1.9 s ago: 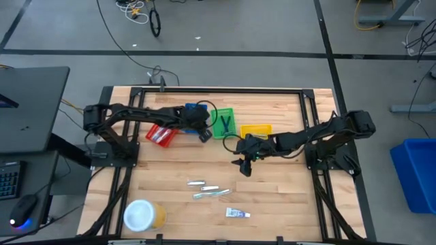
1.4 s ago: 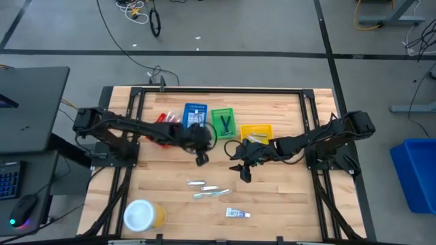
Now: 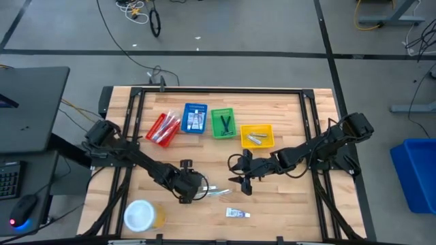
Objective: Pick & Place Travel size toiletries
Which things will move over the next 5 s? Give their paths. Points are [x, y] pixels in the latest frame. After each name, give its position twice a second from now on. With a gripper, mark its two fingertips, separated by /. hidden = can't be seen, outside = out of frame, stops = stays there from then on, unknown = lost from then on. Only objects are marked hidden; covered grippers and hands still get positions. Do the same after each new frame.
robot's left gripper: [196, 179]/[196, 186] [200, 173]/[200, 181] [199, 175]/[199, 182] [202, 177]/[203, 180] [217, 178]/[217, 181] [220, 177]/[220, 179] [220, 176]/[220, 179] [220, 174]/[220, 179] [220, 172]/[221, 178] [220, 172]/[221, 178] [218, 175]/[218, 182]
robot's right gripper: [229, 179]/[230, 170] [229, 179]/[230, 170] [229, 180]/[230, 170] [223, 181]/[223, 169] [222, 180]/[221, 169] [222, 181]/[221, 171] [222, 177]/[221, 173] [224, 176]/[224, 173] [249, 151]/[250, 148] [260, 141]/[261, 139] [259, 139]/[262, 134]

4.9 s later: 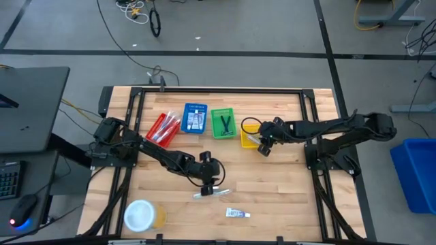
toothbrush in clear wrapper: [212, 194] [212, 194] [212, 194] [205, 197] [205, 194] [203, 191] [202, 184] [189, 155] [174, 126] [166, 121] [166, 121]
robot's left gripper: [219, 173]/[220, 179] [216, 182]/[215, 188] [209, 190]/[208, 196] [200, 193]/[200, 200] [201, 187]/[202, 194] [196, 187]/[196, 193] [196, 186]/[196, 187] [183, 156]/[184, 157] [167, 129]/[168, 130] [164, 125]/[165, 125] [164, 124]/[165, 125]
robot's right gripper: [260, 139]/[262, 134] [248, 139]/[252, 132] [240, 156]/[242, 148] [241, 160]/[242, 152] [239, 158]/[240, 149] stops

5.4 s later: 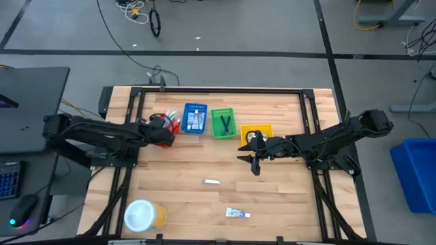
small toothpaste tube: [238, 213] [238, 213] [238, 213] [238, 213] [238, 213] [238, 213] [238, 213] [238, 214] [236, 216] [234, 217] [229, 208]
robot's left gripper: [163, 127]/[165, 128] [164, 130]/[169, 133] [172, 120]/[177, 123] [190, 137]/[192, 142] [199, 147]/[200, 153] [206, 154]/[206, 160] stops
robot's right gripper: [237, 157]/[238, 150] [237, 157]/[238, 150] [237, 158]/[239, 150] [240, 166]/[241, 157] [240, 166]/[241, 157] [241, 179]/[240, 171] [247, 216]/[244, 206] [242, 222]/[241, 212] [241, 222]/[239, 211] [241, 217]/[240, 208] [239, 212]/[238, 208]

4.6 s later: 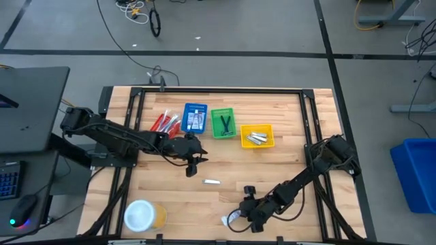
small toothpaste tube: [233, 216] [228, 206] [222, 172] [215, 161] [210, 158] [209, 157] [209, 156] [205, 143] [198, 124] [195, 119] [194, 118]
robot's left gripper: [208, 154]/[208, 159] [207, 154]/[208, 160] [208, 161]/[207, 167] [208, 155]/[207, 165] [205, 152]/[204, 160] [204, 153]/[204, 157] [205, 154]/[204, 157] [204, 155]/[204, 155] [196, 133]/[196, 133] [187, 116]/[188, 116] [189, 116]/[189, 116]
robot's right gripper: [241, 216]/[240, 209] [237, 208]/[237, 204] [231, 178]/[232, 175] [225, 167]/[226, 164] [216, 163]/[217, 161] [215, 163]/[217, 160] [215, 160]/[218, 155] [215, 159]/[219, 153] [239, 159]/[244, 154] [232, 158]/[236, 152] [221, 159]/[224, 153]

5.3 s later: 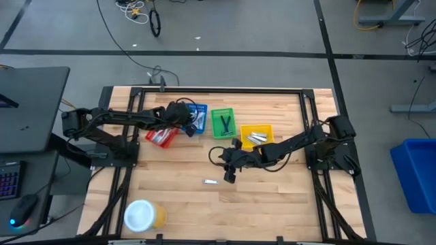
silver nail clipper: [211, 182] [211, 182] [211, 182] [217, 172] [224, 159] [230, 149] hidden hidden hidden [255, 139] [258, 138]
robot's left gripper: [193, 116]/[194, 118] [194, 113]/[197, 117] [194, 113]/[197, 117] [194, 113]/[197, 117] [193, 113]/[197, 117] [192, 111]/[196, 115] [194, 114]/[197, 118] [194, 114]/[197, 118] [197, 115]/[200, 119] [184, 110]/[186, 116] [166, 110]/[168, 117]
robot's right gripper: [218, 163]/[219, 157] [215, 174]/[215, 165] [210, 184]/[209, 174] [210, 182]/[208, 175] [211, 173]/[210, 170] [235, 145]/[235, 142] [256, 138]/[257, 136] [255, 138]/[256, 133] [249, 132]/[251, 127] [249, 127]/[251, 122] [273, 116]/[275, 110]

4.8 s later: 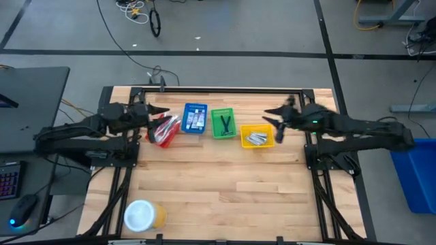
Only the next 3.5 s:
robot's left gripper: [171, 109]/[173, 116] [166, 116]/[168, 122] [165, 124]/[166, 130] [166, 126]/[166, 132] [169, 129]/[170, 135] stops
robot's right gripper: [260, 117]/[263, 111] [277, 121]/[280, 116] [283, 125]/[285, 120] [276, 128]/[278, 123] stops

